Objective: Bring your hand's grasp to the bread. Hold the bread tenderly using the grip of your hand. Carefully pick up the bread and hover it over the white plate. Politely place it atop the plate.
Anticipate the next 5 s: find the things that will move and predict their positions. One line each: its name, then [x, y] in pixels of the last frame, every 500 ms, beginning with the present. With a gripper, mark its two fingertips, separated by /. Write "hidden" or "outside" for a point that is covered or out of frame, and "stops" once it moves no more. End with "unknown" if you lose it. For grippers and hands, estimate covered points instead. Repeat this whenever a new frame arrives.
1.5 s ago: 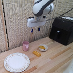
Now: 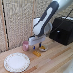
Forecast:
golden bread loaf: [37, 54] [37, 54] [37, 54] [37, 54] [37, 51] [36, 48] [36, 45] [31, 46] [26, 50] [23, 55] [19, 60]
gripper: [41, 46]/[35, 48] [41, 51]/[35, 53] [40, 52]/[35, 54] [41, 52]/[36, 55] [41, 54]/[37, 56] [40, 52]/[37, 53] [40, 44]/[36, 45] [35, 43]/[32, 45] [27, 48]/[24, 50] [22, 55]/[18, 58] [21, 60]/[17, 63]

